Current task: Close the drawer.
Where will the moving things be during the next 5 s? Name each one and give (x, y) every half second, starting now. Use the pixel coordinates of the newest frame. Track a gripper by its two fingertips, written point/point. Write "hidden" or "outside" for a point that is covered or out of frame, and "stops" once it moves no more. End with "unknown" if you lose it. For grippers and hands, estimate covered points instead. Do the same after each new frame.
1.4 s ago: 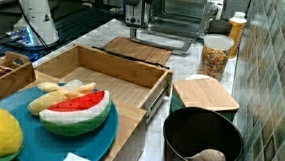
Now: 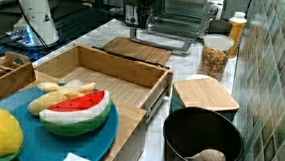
wooden drawer with black handle: (108, 82) (108, 82) (108, 82) (108, 82) (103, 86) (90, 96) (77, 107) (65, 117) (57, 124) stops
black robot gripper: (141, 28)/(144, 28) (138, 40)/(141, 41) (135, 48)/(138, 49) (133, 56)/(135, 57) (127, 63)/(130, 64) (118, 70)/(121, 71) (109, 77)/(112, 78) (99, 85)/(102, 86) (92, 89)/(95, 90) stops

